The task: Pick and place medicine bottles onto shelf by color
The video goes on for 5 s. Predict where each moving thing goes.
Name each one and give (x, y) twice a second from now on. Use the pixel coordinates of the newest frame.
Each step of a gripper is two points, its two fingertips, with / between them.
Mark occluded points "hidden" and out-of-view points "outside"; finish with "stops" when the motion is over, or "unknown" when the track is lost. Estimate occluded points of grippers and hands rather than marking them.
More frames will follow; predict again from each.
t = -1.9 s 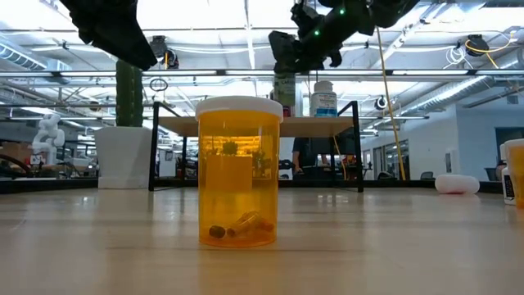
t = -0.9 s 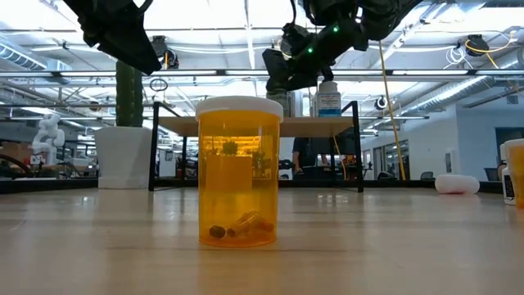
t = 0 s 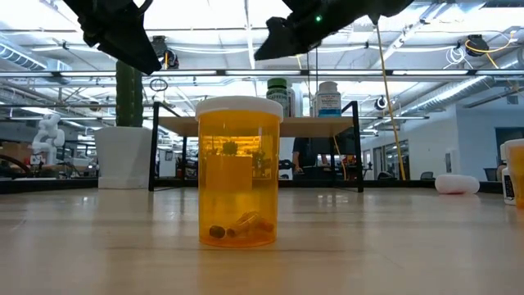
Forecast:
orange pill bottle: (238, 171) (238, 171) (238, 171) (238, 171) (238, 171) (238, 171) (238, 171) (236, 171) (234, 112) (260, 73) (273, 80)
robot's left gripper: (154, 72)/(162, 70) (154, 72)/(162, 70) (154, 72)/(162, 70) (154, 72)/(162, 70) (155, 72)/(162, 71) (175, 72)/(182, 71) (181, 70)/(187, 68) stops
robot's right gripper: (254, 59)/(267, 57) (255, 89)/(264, 85) (264, 94)/(270, 91) (266, 95)/(272, 91) (247, 37)/(246, 50) outside/(218, 57) (254, 66)/(183, 125) (255, 91)/(196, 128) (230, 70)/(202, 95) (256, 39)/(258, 50) (274, 76)/(282, 81)

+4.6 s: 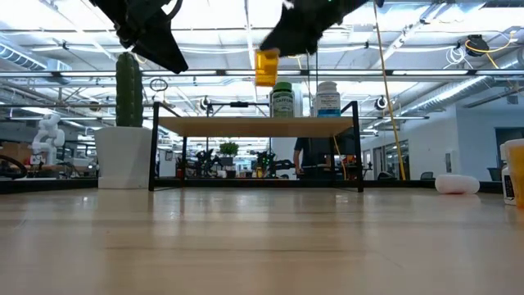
orange pill bottle: (267, 66) (275, 83) (283, 100) stops
translucent bottle with pink contents: (456, 184) (456, 184) (456, 184) (456, 184) (456, 184) (456, 184) (456, 184) (456, 184) (456, 184) (453, 184) (431, 184)
white bottle cap: (472, 185) (472, 185) (472, 185) (472, 185) (472, 185) (472, 185) (472, 185) (472, 185) (472, 185) (471, 185) (449, 185)
robot's left gripper: (182, 72)/(188, 71) (182, 72)/(188, 71) (183, 73)/(189, 72) (183, 73)/(189, 72) (184, 72)/(190, 72) (215, 46)/(218, 40) (225, 40)/(227, 36) (231, 43)/(235, 39) (234, 40)/(239, 35) (237, 32)/(242, 29) (239, 28)/(243, 27)
robot's right gripper: (261, 50)/(267, 58) (275, 78)/(284, 83) (276, 87)/(285, 92) (273, 86)/(283, 92) (287, 50)/(295, 56) (387, 65)/(386, 74) (511, 140)/(496, 146) (466, 152)/(470, 146) (439, 162)/(463, 160) (442, 174)/(472, 174) (423, 174)/(453, 180)

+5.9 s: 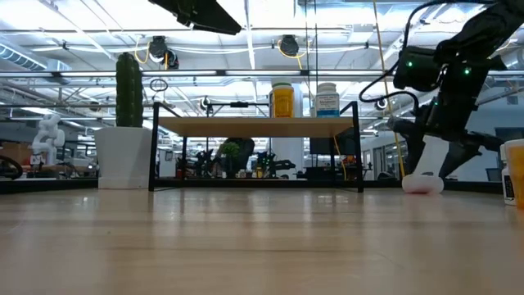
translucent bottle with pink contents: (423, 184) (445, 185) (462, 186) (468, 186) (463, 185) (448, 177) (395, 116) (347, 67) (317, 47) (315, 39) (313, 40)
white bottle cap: (437, 185) hidden (446, 186) (444, 185) (440, 185) (431, 187) (427, 188) stops
robot's left gripper: (237, 33)/(241, 31) (237, 33)/(241, 32) (237, 33)/(241, 32) (237, 34)/(241, 32) (237, 34)/(241, 33) (237, 34)/(241, 33) (236, 36)/(240, 34) (287, 24)/(288, 15) (309, 30)/(312, 22) (311, 26)/(312, 16) (312, 31)/(315, 19)
robot's right gripper: (412, 173)/(439, 179) (424, 178)/(450, 183) (446, 181)/(477, 185) (464, 186)/(483, 188) (464, 190)/(479, 190) (449, 183)/(460, 183) (365, 112)/(367, 119) (358, 61)/(350, 69) (316, 51)/(310, 59) (315, 43)/(310, 53) (312, 47)/(308, 56)

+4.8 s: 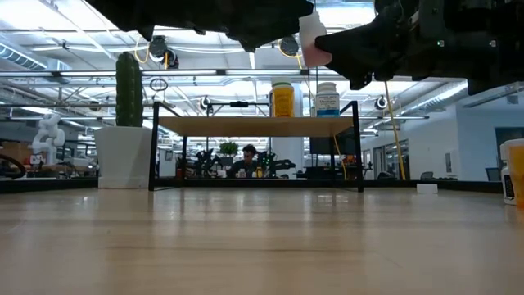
translucent bottle with pink contents: (314, 40) (312, 40) (308, 47) (297, 76) (295, 90) (299, 116) (304, 141) (306, 163) (305, 178) stops
robot's left gripper: (311, 25)/(314, 12) (315, 45)/(319, 34) (315, 45)/(318, 38) (302, 84)/(306, 79) (301, 89)/(304, 82) (306, 118)/(310, 114) (311, 137)/(316, 135) (311, 164)/(316, 163) (308, 170)/(315, 170) (301, 171)/(310, 170) (297, 122)/(304, 111)
robot's right gripper: (313, 46)/(309, 56) (308, 44)/(304, 53) (308, 46)/(304, 57) (329, 96)/(329, 101) (357, 111)/(363, 112) (357, 113)/(363, 111) (372, 144)/(381, 141) (393, 169)/(405, 166) (407, 180)/(425, 178) (415, 193)/(430, 193) (415, 192)/(423, 193)

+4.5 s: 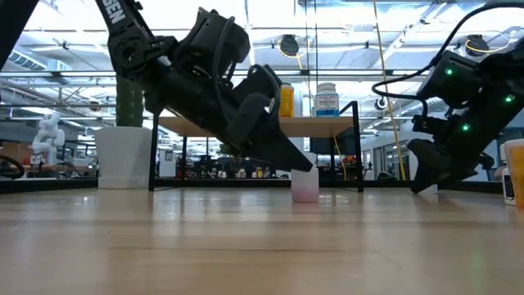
white bottle cap: (427, 188) (424, 188) (402, 144) (375, 88) (352, 46) (346, 59) (340, 72) (338, 72) (333, 71) (333, 72) (334, 66)
robot's left gripper: (301, 171)/(310, 170) (297, 122)/(304, 111) (297, 109)/(304, 105) (314, 92)/(319, 90) (335, 63)/(342, 61) (322, 69)/(332, 75) (330, 60)/(333, 69) stops
robot's right gripper: (415, 193)/(430, 193) (415, 192)/(423, 193) (377, 143)/(380, 152) (367, 79)/(363, 94) (341, 32)/(335, 48) (346, 56)/(338, 73) (332, 61)/(324, 78) (332, 61)/(324, 77) (325, 61)/(317, 78) (326, 55)/(318, 72) (326, 47)/(318, 66)

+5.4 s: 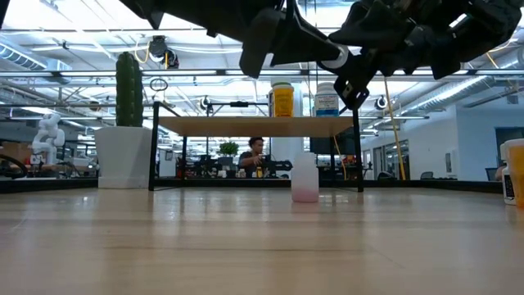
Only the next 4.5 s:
white bottle cap: (333, 56) (334, 56) (334, 57) hidden (123, 211) (25, 229) (28, 229) (47, 225) (93, 191) (218, 43)
robot's left gripper: (336, 56)/(337, 62) (336, 60)/(337, 64) (334, 50)/(338, 51) outside (286, 13)/(287, 4) (165, 76)/(160, 67) (95, 168)/outside (94, 232)/outside (93, 234)/(48, 248) (239, 53)/(245, 43)
robot's right gripper: (324, 37)/(316, 57) (318, 22)/(307, 47) outside/(314, 9) outside outside outside/(306, 9) (307, 18)/(294, 32) (304, 31)/(290, 45) (304, 31)/(290, 45) outside/(288, 5)

